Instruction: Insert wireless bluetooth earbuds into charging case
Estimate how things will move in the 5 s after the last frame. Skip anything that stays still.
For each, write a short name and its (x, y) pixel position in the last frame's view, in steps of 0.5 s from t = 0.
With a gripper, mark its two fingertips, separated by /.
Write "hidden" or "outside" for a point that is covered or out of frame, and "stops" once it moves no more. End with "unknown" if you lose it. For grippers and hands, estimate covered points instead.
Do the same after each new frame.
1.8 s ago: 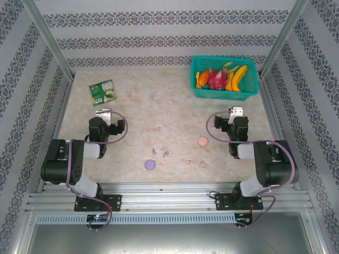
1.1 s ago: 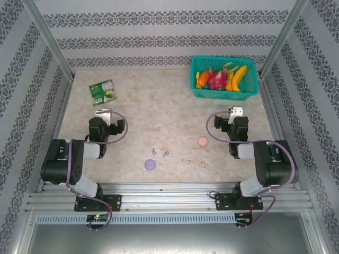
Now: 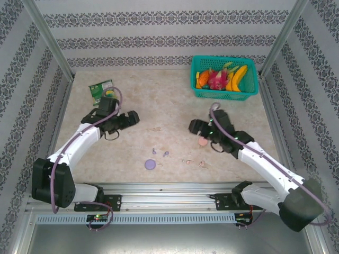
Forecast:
robot's left gripper: (120, 126)/(136, 119) (116, 126)/(134, 118) (106, 123)/(121, 113) (107, 123)/(122, 113) (107, 124)/(122, 113) (107, 123)/(122, 113) (107, 123)/(122, 113) (108, 123)/(123, 113) stops
robot's right gripper: (192, 123)/(207, 128) (147, 158)/(163, 153) (143, 169)/(156, 159) (145, 168)/(156, 159) (143, 167)/(154, 159) (145, 167)/(153, 160) (145, 166)/(152, 160) (145, 154)/(152, 148) (153, 131)/(160, 126) (158, 134)/(164, 129) (159, 134)/(167, 128)

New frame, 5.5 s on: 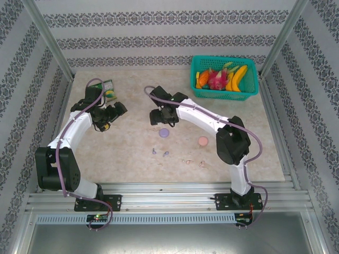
robot's right gripper: (155, 119)/(169, 118) (159, 119)/(172, 127) (160, 125)/(172, 135) (158, 127)/(169, 136) (159, 129)/(168, 133) (159, 128)/(169, 129) (161, 129)/(172, 130) (161, 126)/(172, 130) (160, 127)/(171, 131) stops

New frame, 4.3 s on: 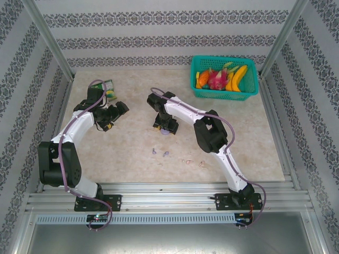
purple earbud charging case: (165, 130) (164, 130) (164, 128) (163, 121) (163, 116) (162, 115) (163, 115) (164, 115) stops
robot's left gripper: (114, 123)/(127, 111) (115, 125)/(127, 113) (120, 127)/(132, 116) (136, 122)/(147, 116) (150, 124)/(158, 121) (155, 120)/(162, 117) (158, 117)/(163, 115) (160, 115)/(163, 114) (161, 115)/(164, 114) (162, 115)/(164, 114) (163, 118)/(165, 117)
robot's right gripper: (160, 127)/(171, 131) (162, 128)/(170, 131) (160, 124)/(168, 127) (162, 115)/(169, 120) (159, 110)/(165, 116) (159, 110)/(165, 116) (159, 110)/(165, 116) (159, 109)/(165, 116) (159, 109)/(165, 116) (160, 109)/(166, 116) (172, 99)/(181, 110)

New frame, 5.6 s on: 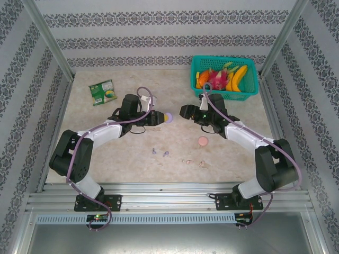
purple earbud charging case: (168, 118) (167, 120) (166, 119) (166, 116) (166, 114) stops
robot's left gripper: (166, 118)/(167, 118) (165, 119)/(167, 119) (164, 118)/(166, 118) (164, 116)/(166, 116) (163, 113)/(165, 113) stops
robot's right gripper: (181, 109)/(190, 113) (171, 115)/(180, 117) (171, 116)/(179, 118) (175, 120)/(183, 123) (173, 112)/(177, 116) (171, 111)/(173, 115) (173, 111)/(175, 115) (171, 108)/(173, 112) (169, 109)/(171, 112) stops

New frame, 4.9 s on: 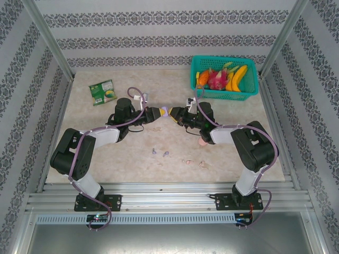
robot's left gripper: (163, 112)/(164, 112) (163, 113)/(164, 112) (164, 113)/(165, 112) (164, 113)/(165, 112) (164, 112)/(165, 112) (164, 112)/(165, 112) (163, 112)/(165, 111) (163, 111)/(164, 111) (162, 112)/(165, 111) (157, 107)/(166, 106) (157, 102)/(167, 106)
robot's right gripper: (168, 110)/(170, 113) (170, 112)/(171, 115) (169, 109)/(170, 111) (168, 110)/(169, 112) (170, 112)/(171, 114) (169, 111)/(170, 113) (168, 112)/(168, 113) (167, 112)/(167, 113) (167, 114)/(167, 115) (171, 112)/(171, 112) (176, 109)/(176, 109)

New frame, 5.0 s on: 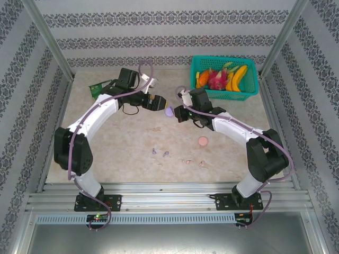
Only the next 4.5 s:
purple earbud charging case: (169, 111) (170, 116) (171, 116) (171, 116) (171, 117) (168, 120) (152, 118) (143, 113) (137, 107) (129, 102)
robot's left gripper: (156, 102)/(167, 105) (161, 113)/(167, 115) (166, 117)/(170, 118) (170, 119)/(172, 120) (170, 120)/(172, 120) (167, 123)/(168, 123) (152, 120)/(154, 122) (142, 109)/(145, 111) (139, 107)/(142, 109) (131, 103)/(134, 104)
robot's right gripper: (175, 109)/(176, 109) (176, 112)/(177, 112) (175, 112)/(175, 112) (175, 113)/(175, 112) (175, 113)/(175, 113) (180, 106)/(190, 103) (185, 117)/(196, 118) (177, 130)/(189, 132) (168, 125)/(180, 127) (156, 141)/(167, 141)

